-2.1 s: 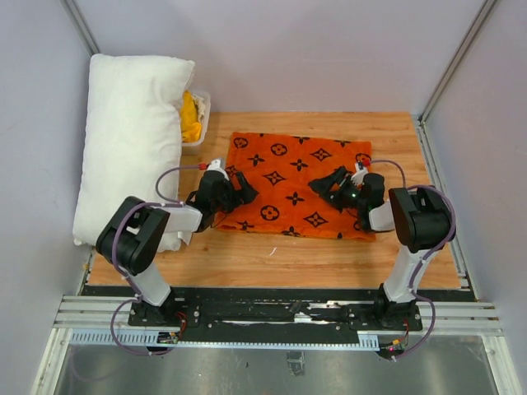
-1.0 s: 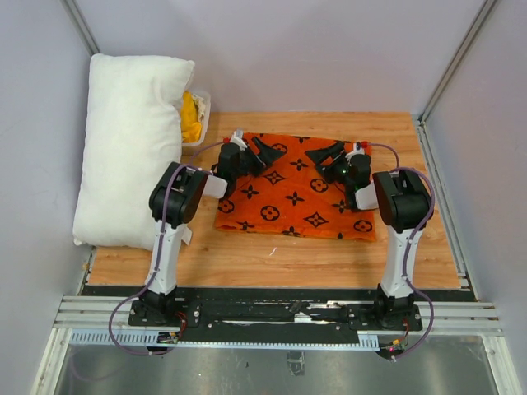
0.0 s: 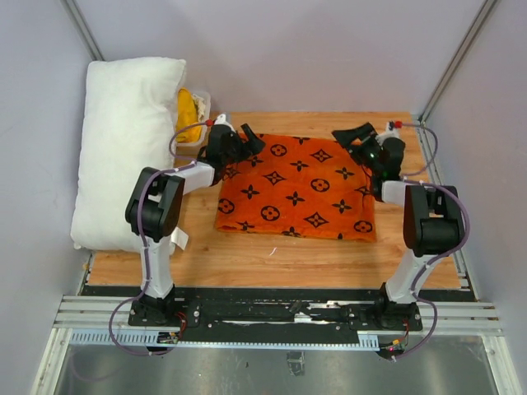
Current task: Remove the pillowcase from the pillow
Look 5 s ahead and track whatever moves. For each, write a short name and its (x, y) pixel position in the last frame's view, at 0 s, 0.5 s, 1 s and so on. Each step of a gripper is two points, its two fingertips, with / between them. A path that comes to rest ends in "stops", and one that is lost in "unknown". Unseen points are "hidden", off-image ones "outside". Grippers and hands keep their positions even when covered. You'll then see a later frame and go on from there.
robot's left gripper: (246, 152)/(264, 144) (242, 169)/(262, 162) (238, 179)/(258, 171) (232, 181)/(252, 173) (261, 152)/(280, 149) (251, 173)/(269, 167) (222, 144)/(244, 139) (221, 137)/(242, 135) (226, 133)/(242, 130) (225, 148)/(241, 145) (221, 135)/(238, 131)
robot's right gripper: (333, 133)/(344, 145) (276, 152)/(287, 162) (284, 150)/(294, 161) (329, 143)/(336, 157) (317, 137)/(327, 148) (319, 163)/(327, 177) (351, 134)/(363, 147) (361, 148)/(375, 159) (368, 146)/(377, 152) (367, 148)/(374, 151) (361, 147)/(368, 151)

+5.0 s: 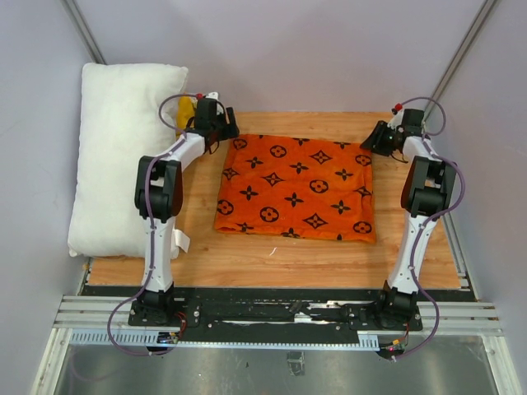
orange patterned pillowcase: (296, 187) (296, 187) (296, 187) (296, 186) (297, 177) (299, 164) (298, 172) (299, 186) (298, 189) stops
robot's left gripper: (221, 135)/(238, 131) (224, 144)/(241, 140) (230, 141)/(238, 139) (237, 141)/(237, 141) (232, 122)/(232, 122) (228, 126)/(228, 126) (224, 134)/(224, 134) (223, 169)/(223, 169) (220, 175)/(221, 175) (221, 186)/(221, 186) (212, 176)/(237, 172)
robot's right gripper: (361, 147)/(368, 151) (363, 150)/(364, 151) (362, 150)/(363, 151) (362, 151)/(363, 151) (369, 123)/(370, 124) (368, 134)/(369, 134) (375, 139)/(376, 140) (375, 177)/(376, 178) (374, 179)/(375, 180) (370, 192)/(370, 192) (377, 167)/(393, 182)

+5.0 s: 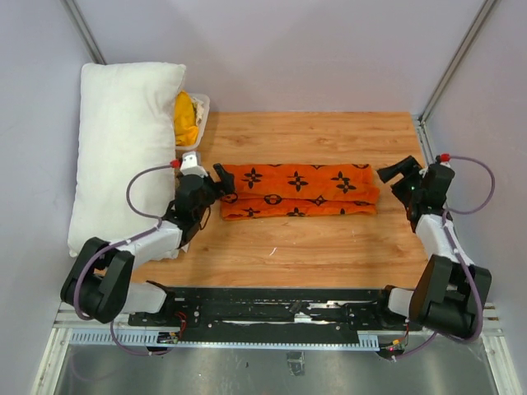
robot's left gripper: (209, 180)/(233, 175) (240, 147)/(265, 147) (235, 177)/(259, 179) (242, 205)/(267, 208) (256, 175)/(278, 176) (236, 197)/(254, 191) (236, 176)/(258, 172) (278, 168)/(296, 168) (284, 163)/(284, 163) (277, 162)/(277, 162) (290, 171)/(290, 171)
robot's right gripper: (378, 170)/(393, 186) (327, 154)/(353, 158) (326, 186)/(352, 187) (329, 203)/(356, 204) (305, 173)/(321, 176) (334, 191)/(347, 202) (335, 178)/(355, 185) (297, 163)/(313, 170) (298, 154)/(298, 155) (294, 162)/(294, 162) (294, 172)/(294, 172)

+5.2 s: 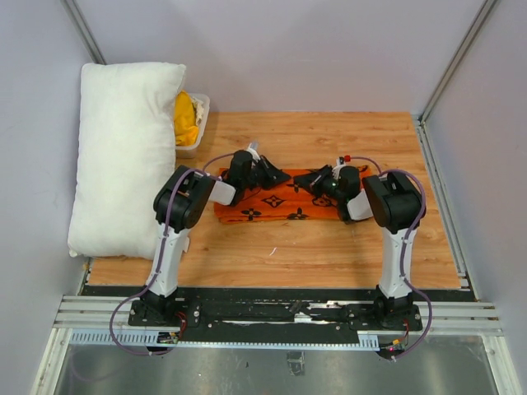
orange patterned pillowcase: (294, 195) (277, 189) (269, 187) (267, 187) (268, 187) (273, 186) (275, 186) (276, 186) (283, 186) (288, 185) (288, 185)
robot's left gripper: (290, 177)/(290, 177) (258, 175)/(258, 175) (244, 172)/(244, 172) (251, 165)/(251, 165) (221, 170)/(221, 170) (230, 155)/(230, 155) (234, 148)/(234, 148) (215, 164)/(215, 164) (217, 162)/(217, 162) (230, 146)/(230, 146) (212, 159)/(212, 159)
robot's right gripper: (294, 178)/(294, 178) (331, 170)/(331, 170) (344, 163)/(344, 164) (282, 148)/(282, 149) (310, 164)/(311, 164) (343, 171)/(343, 171) (341, 147)/(342, 148) (326, 165)/(327, 165) (347, 166)/(348, 167) (364, 165)/(365, 165) (352, 149)/(352, 150)

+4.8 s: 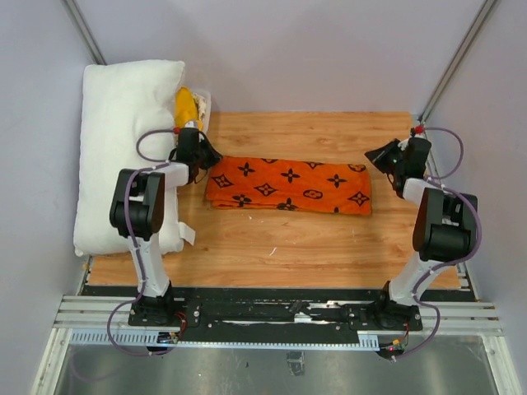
orange patterned pillowcase: (288, 185) (288, 185) (295, 184) (302, 183) stops
robot's left gripper: (221, 156)/(221, 156) (218, 156)/(218, 156) (240, 149)/(240, 149) (245, 161)/(246, 161) (237, 163)/(237, 163) (250, 172)/(250, 172) (233, 187)/(233, 187) (207, 150)/(222, 143) (215, 182)/(233, 173) (228, 184)/(241, 176) (235, 184)/(246, 176)
robot's right gripper: (365, 154)/(366, 154) (341, 164)/(342, 165) (355, 176)/(355, 177) (363, 177)/(363, 178) (365, 176)/(365, 176) (348, 173)/(349, 173) (353, 201)/(353, 202) (356, 174)/(367, 188) (357, 165)/(374, 176) stops

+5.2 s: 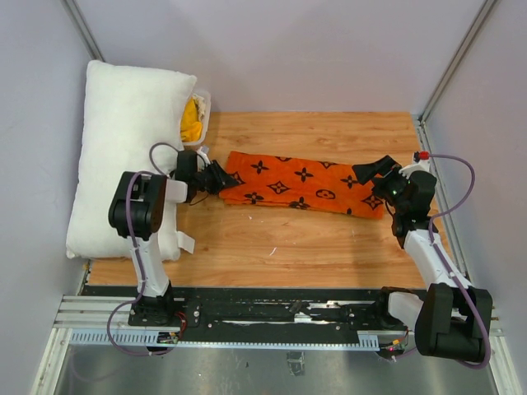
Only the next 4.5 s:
orange patterned pillowcase: (301, 184) (282, 180) (268, 175) (274, 173) (285, 174) (285, 179) (285, 183) stops
robot's left gripper: (235, 186)/(238, 183) (217, 159)/(217, 159) (200, 152)/(200, 152) (238, 138)/(239, 138) (282, 158)/(283, 159) (303, 176)/(304, 177) (300, 181)/(317, 201) (285, 135)/(309, 144) (256, 157)/(278, 160) (251, 152)/(272, 154)
robot's right gripper: (354, 166)/(371, 178) (352, 167)/(370, 178) (348, 171)/(366, 182) (347, 171)/(365, 182) (346, 174)/(364, 186) (347, 174)/(365, 187) (360, 175)/(377, 191) (358, 173)/(376, 189) (305, 171)/(322, 178) (297, 181)/(317, 188)

